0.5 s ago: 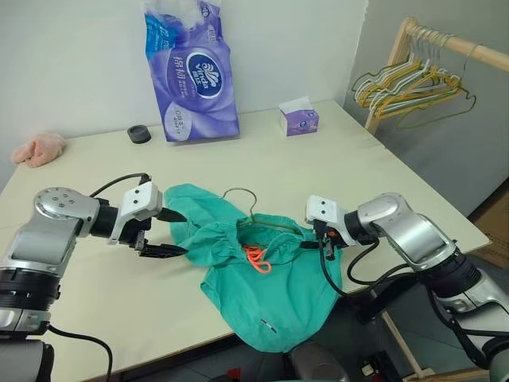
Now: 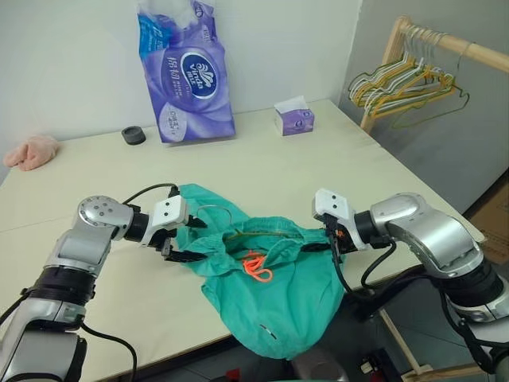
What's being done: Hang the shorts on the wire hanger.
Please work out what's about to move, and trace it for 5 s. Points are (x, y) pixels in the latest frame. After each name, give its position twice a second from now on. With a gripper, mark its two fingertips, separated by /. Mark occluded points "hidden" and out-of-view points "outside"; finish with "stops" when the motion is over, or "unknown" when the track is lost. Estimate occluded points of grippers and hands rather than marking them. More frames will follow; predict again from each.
green shorts with orange drawstring: (264, 272) (264, 271) (265, 270) (265, 270) (266, 269) (278, 267) (309, 263) (341, 259) (365, 248) (426, 242) (467, 200)
olive wire hanger: (248, 238) (254, 241) (260, 244) (265, 244) (265, 236) (280, 229) (318, 214) (357, 198) (401, 187) hidden hidden
left gripper: (208, 226)/(208, 256) (211, 232)/(216, 256) (214, 237)/(223, 255) (216, 241)/(230, 254) (221, 230)/(229, 246) (226, 225)/(230, 247) (239, 222)/(244, 244) (251, 218)/(258, 241) (272, 202)/(279, 224) (329, 178)/(340, 203) (358, 157)/(371, 184)
right gripper: (301, 249)/(302, 246) (301, 255)/(303, 251) (301, 260)/(303, 257) (299, 263)/(301, 259) (298, 256)/(300, 252) (312, 253)/(314, 250) (345, 246)/(348, 243) (379, 239)/(381, 236) (412, 235)/(415, 232) outside outside

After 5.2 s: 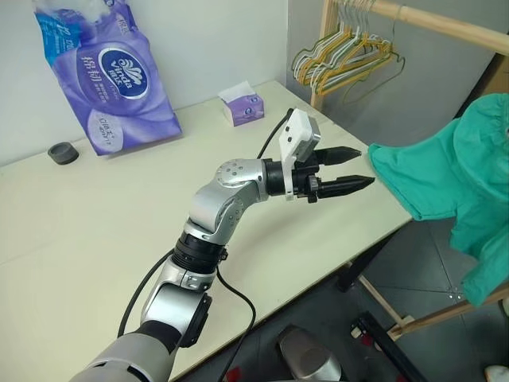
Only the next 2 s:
green shorts with orange drawstring: (477, 188) (473, 186) (469, 185) (464, 178) (456, 170)
left gripper: (362, 153)/(375, 179) (384, 139)/(398, 166) (406, 125)/(421, 154) (405, 126)/(419, 154) (403, 125)/(417, 154)

